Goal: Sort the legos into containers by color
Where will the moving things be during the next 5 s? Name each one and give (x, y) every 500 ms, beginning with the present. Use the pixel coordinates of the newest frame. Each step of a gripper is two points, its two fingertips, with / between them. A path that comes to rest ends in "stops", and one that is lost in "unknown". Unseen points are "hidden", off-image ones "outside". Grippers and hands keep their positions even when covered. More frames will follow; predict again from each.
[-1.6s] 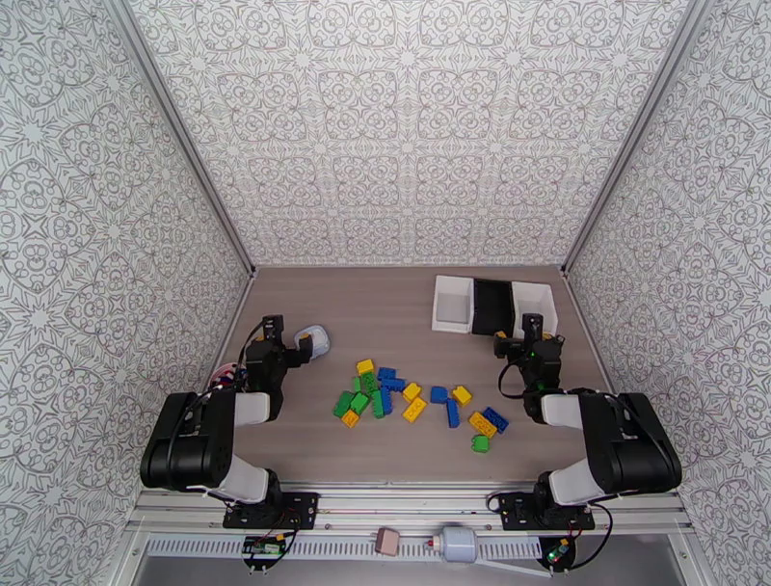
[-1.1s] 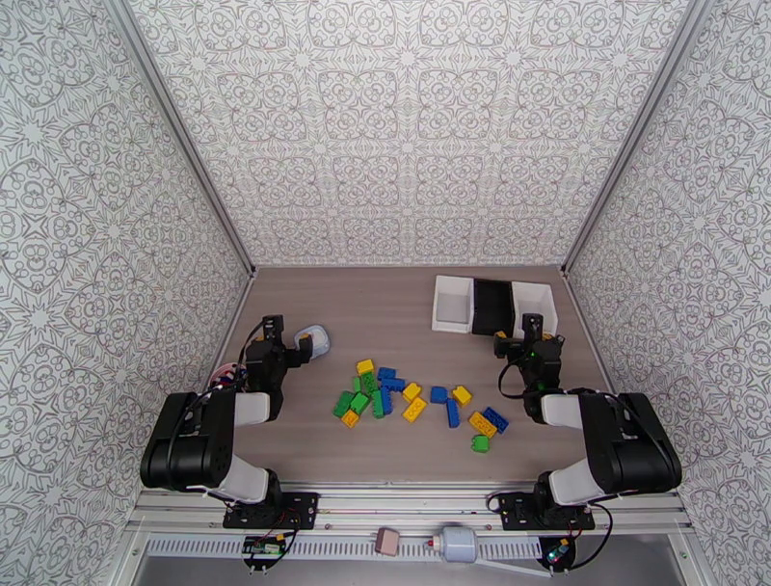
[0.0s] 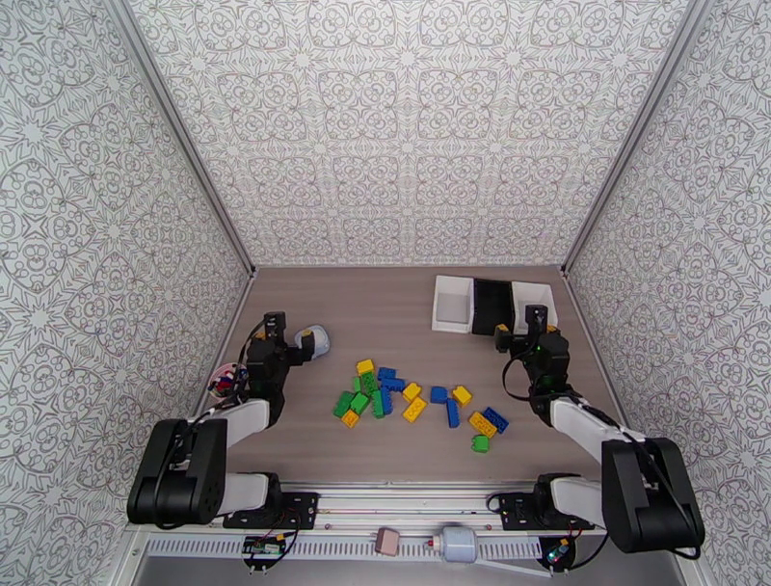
white and black three-compartment bin: (494, 306) (494, 306) (494, 306) (494, 306) (494, 306) (494, 306) (494, 306) (494, 306) (492, 309) (484, 313) (455, 313)
small yellow brick: (461, 394) (461, 394) (461, 394) (461, 394) hidden hidden (481, 357) (483, 360) (485, 364) (483, 365) (475, 366)
left gripper: (259, 333)/(307, 330) (307, 357)/(346, 369) (355, 381)/(385, 408) (367, 391)/(395, 420) (367, 391)/(395, 420) (376, 374)/(405, 400) (398, 334)/(429, 351) (420, 309)/(443, 318) (428, 310)/(439, 314) (422, 315)/(428, 318) (395, 321)/(401, 323)
right gripper: (501, 326)/(552, 327) (479, 355)/(520, 354) (457, 385)/(488, 380) (455, 399)/(476, 393) (456, 398)/(470, 392) (461, 386)/(476, 381) (472, 364)/(487, 361) (476, 362)/(491, 360) (477, 366)/(493, 364) (475, 367)/(491, 365) (468, 369)/(483, 366)

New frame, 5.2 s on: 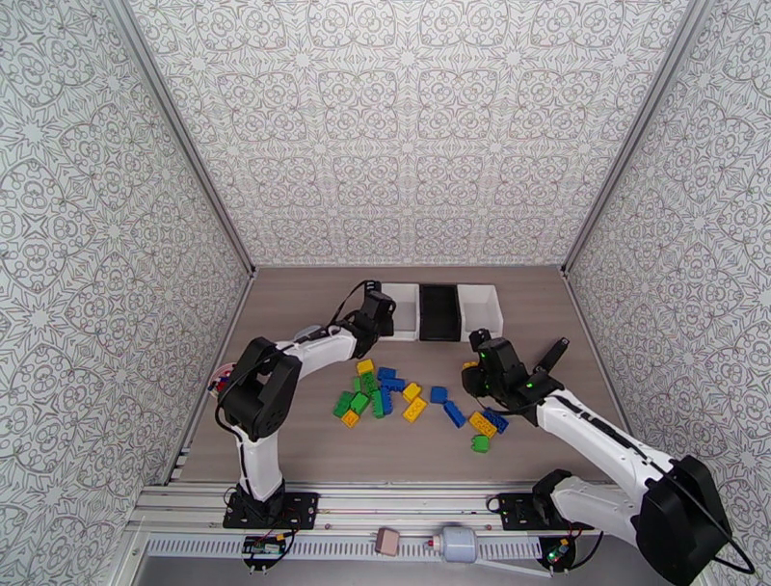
small yellow brick: (471, 368) (470, 353) hidden hidden hidden (466, 312) stops
left gripper: (381, 324)/(387, 326) (365, 320)/(381, 322) (361, 332)/(392, 338) (357, 344)/(403, 354) (339, 352)/(385, 359) (321, 362)/(366, 364) (316, 367)/(360, 369) (317, 368)/(361, 370) (319, 369)/(363, 372) (320, 364)/(365, 368) (321, 357)/(366, 363)
right gripper: (465, 370)/(479, 368) (463, 356)/(478, 353) (462, 336)/(477, 334) (460, 316)/(476, 315) (450, 333)/(473, 313) (440, 378)/(458, 348) (436, 406)/(445, 378) (435, 405)/(441, 385) (432, 397)/(438, 381) (426, 370)/(436, 357) (420, 338)/(434, 329)

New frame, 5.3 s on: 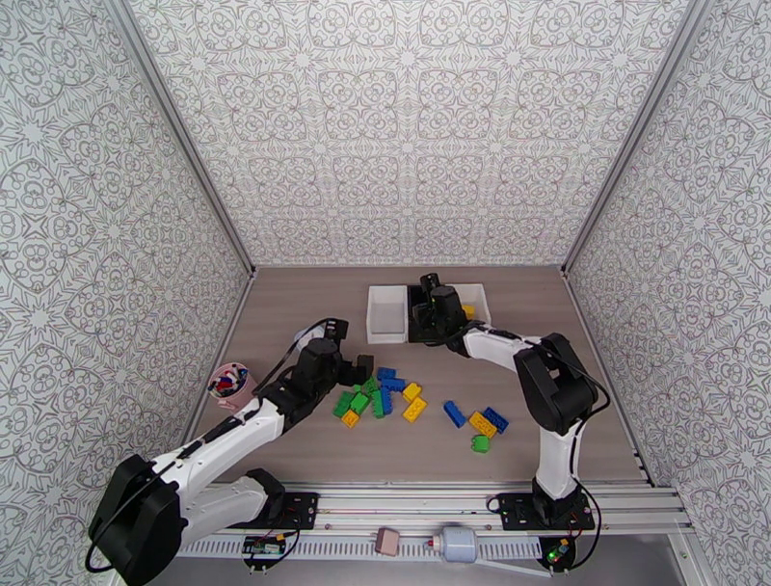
left gripper: (322, 353)/(366, 359) (318, 356)/(360, 359) (326, 367)/(357, 367) (340, 379)/(361, 377) (346, 384)/(365, 382) (347, 386)/(367, 385) (347, 388)/(366, 387) (349, 389)/(366, 387) (352, 385)/(366, 384) (359, 362)/(373, 361) (374, 329)/(389, 329)
right gripper: (417, 318)/(432, 312) (411, 322)/(444, 311) (409, 339)/(444, 319) (411, 350)/(446, 328) (411, 350)/(446, 328) (411, 350)/(446, 328) (411, 350)/(446, 328) (410, 351)/(446, 329) (410, 351)/(446, 329) (413, 351)/(449, 329) (417, 351)/(454, 329)

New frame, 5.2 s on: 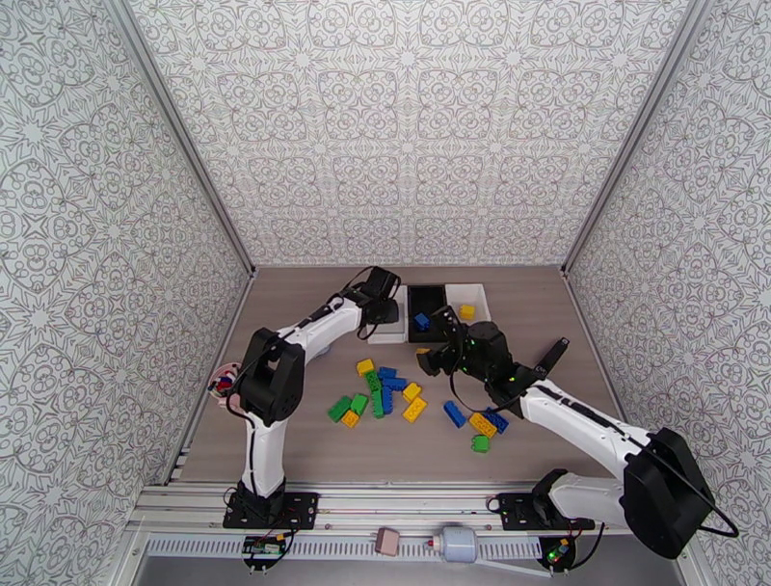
long blue brick: (393, 385) (393, 385) (393, 385) (393, 385) (393, 385) (393, 383) (395, 380) (418, 337) (436, 303) hidden hidden
left gripper: (381, 316)/(395, 316) (373, 316)/(395, 316) (344, 326)/(371, 325) (324, 334)/(354, 331) (316, 338)/(347, 334) (316, 338)/(347, 334) (316, 340)/(348, 336) (330, 344)/(368, 344) (342, 348)/(383, 351) (346, 349)/(385, 351) (351, 351)/(386, 352)
right gripper: (419, 351)/(457, 329) (420, 354)/(457, 331) (414, 377)/(435, 345) (402, 391)/(413, 361) (396, 393)/(401, 371) (396, 391)/(399, 376) (400, 387)/(402, 373) (419, 346)/(426, 332) (434, 314)/(445, 301) (428, 316)/(449, 302) (423, 318)/(453, 304)

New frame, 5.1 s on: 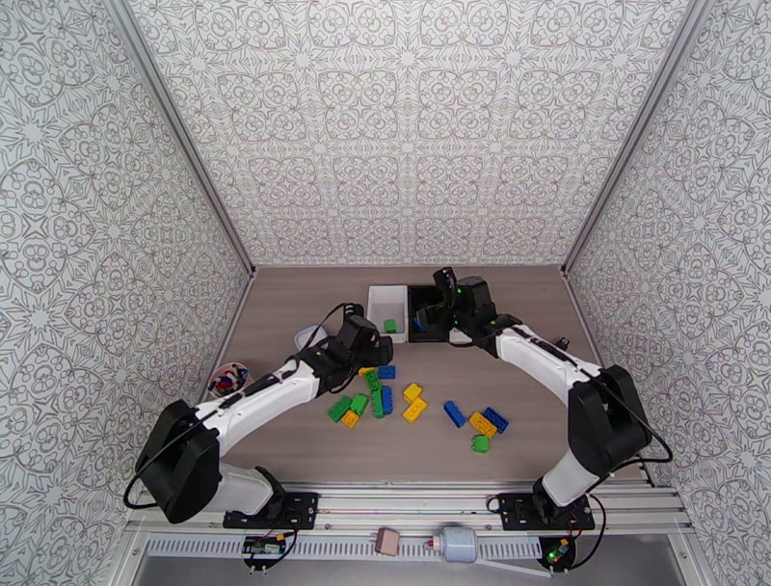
small yellow brick: (365, 367) (365, 367) hidden hidden hidden hidden hidden hidden hidden (466, 323) (466, 323)
left gripper: (352, 351)/(387, 352) (358, 360)/(385, 359) (359, 364)/(381, 363) (359, 367)/(376, 365) (372, 355)/(388, 355) (398, 334)/(413, 335) (428, 313)/(443, 316) (451, 295)/(467, 300) (446, 293)/(467, 299) (433, 298)/(465, 314) (426, 320)/(453, 350)
right gripper: (422, 318)/(454, 304) (425, 340)/(458, 316) (426, 346)/(459, 319) (426, 347)/(460, 320) (438, 341)/(476, 320) (454, 335)/(497, 320) (465, 335)/(511, 324) (475, 336)/(522, 329) (479, 340)/(526, 335) (491, 352)/(538, 358) (496, 385)/(535, 398)

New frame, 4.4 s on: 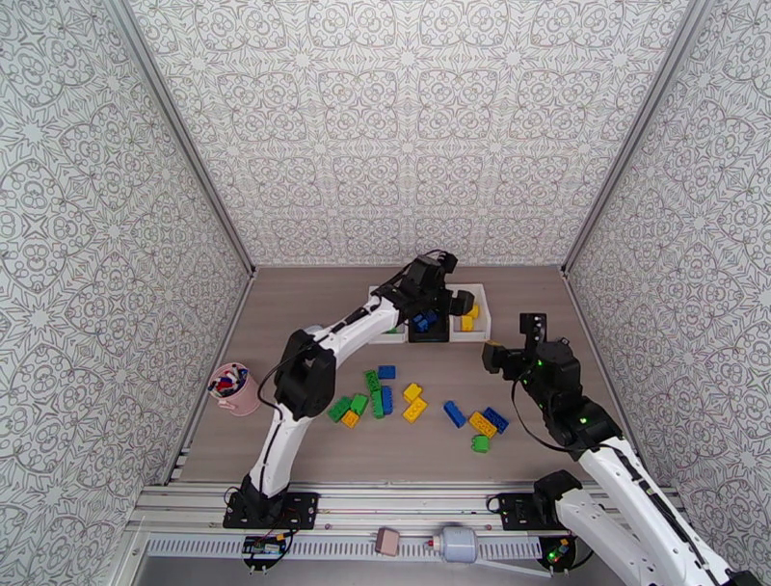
long blue brick: (495, 420) (495, 420) (495, 420) (494, 420) (491, 413) (469, 373) hidden (424, 305) hidden hidden hidden
left gripper: (435, 293)/(467, 306) (428, 316)/(454, 346) (422, 334)/(446, 368) (416, 353)/(438, 390) (407, 366)/(429, 404) (386, 357)/(413, 389) (358, 348)/(392, 377) (353, 348)/(387, 375) (335, 354)/(373, 369) (322, 374)/(356, 373) (320, 400)/(353, 383)
right gripper: (490, 344)/(538, 348) (496, 383)/(537, 395) (492, 393)/(525, 407) (489, 403)/(513, 419) (482, 405)/(500, 422) (460, 367)/(479, 380) (420, 305)/(438, 311) (414, 297)/(437, 302) (415, 296)/(445, 297) (418, 304)/(454, 302) (421, 312)/(457, 309)

